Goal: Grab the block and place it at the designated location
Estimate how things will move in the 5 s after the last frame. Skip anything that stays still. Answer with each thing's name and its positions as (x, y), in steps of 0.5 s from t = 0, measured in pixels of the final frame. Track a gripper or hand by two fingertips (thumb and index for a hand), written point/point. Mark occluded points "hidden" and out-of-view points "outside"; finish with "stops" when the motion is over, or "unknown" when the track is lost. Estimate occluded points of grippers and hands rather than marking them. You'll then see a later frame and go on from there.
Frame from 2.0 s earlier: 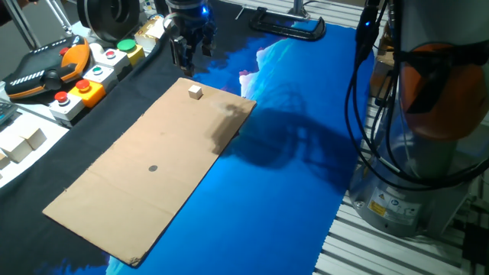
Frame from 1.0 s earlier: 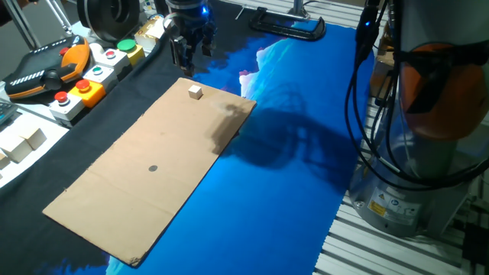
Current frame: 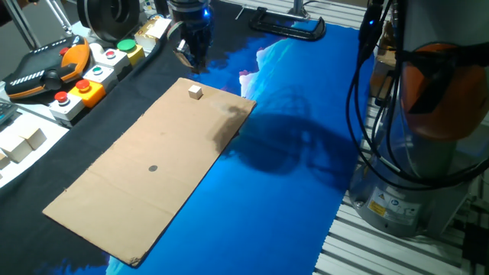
human hand: outside outside (35, 6)/(40, 2) (37, 8)/(43, 5) (40, 10)/(47, 7) (42, 11)/(50, 8) (42, 10)/(50, 7) (40, 6)/(47, 3) stops
gripper: (198, 71)/(202, 67) (197, 72)/(197, 72) (194, 76)/(194, 76) (194, 79)/(194, 79) (199, 82)/(199, 82) (206, 80)/(206, 80) (206, 80)/(206, 80) (206, 80)/(206, 80) (206, 79)/(206, 79) (202, 81)/(206, 76) (195, 87)/(206, 75)

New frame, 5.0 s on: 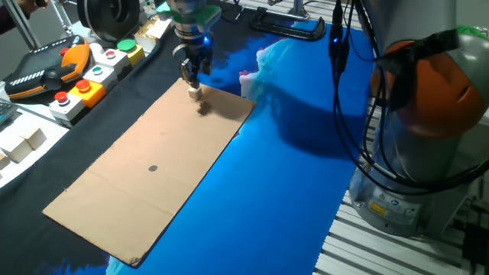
small wooden block: (196, 92) (196, 92) (196, 92) (196, 92) (196, 92) (195, 90) (195, 94) (193, 98) (191, 102) stops
gripper: (195, 87)/(206, 75) (194, 91)/(204, 80) (191, 94)/(201, 83) (191, 96)/(200, 85) (192, 96)/(199, 88) (193, 93)/(198, 87) (192, 96)/(197, 90) (190, 101)/(196, 94) (187, 103)/(193, 97) stops

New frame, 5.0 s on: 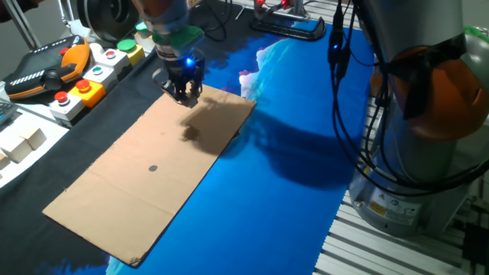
small wooden block: (191, 102) (184, 106) (174, 117) (166, 132) (161, 144) (159, 144) (158, 144) (156, 147) (154, 153) (151, 160) (151, 164)
gripper: (187, 103)/(194, 97) (179, 108)/(188, 102) (169, 118)/(178, 112) (160, 133)/(170, 128) (154, 143)/(164, 138) (153, 147)/(163, 142) (153, 144)/(164, 140) (151, 147)/(162, 143) (147, 156)/(158, 152) (145, 159)/(156, 155) (145, 165)/(156, 160)

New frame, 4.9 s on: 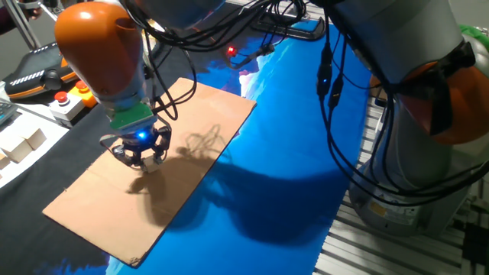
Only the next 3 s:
human hand: (35, 15)/(42, 11) (35, 15)/(42, 11) (35, 15)/(42, 11) (34, 11)/(41, 8) (34, 5)/(40, 2) outside outside
gripper: (145, 165)/(156, 160) (145, 165)/(156, 160) (141, 166)/(158, 159) (141, 160)/(159, 152) (149, 147)/(158, 143) (160, 130)/(160, 130) (166, 124)/(166, 124)

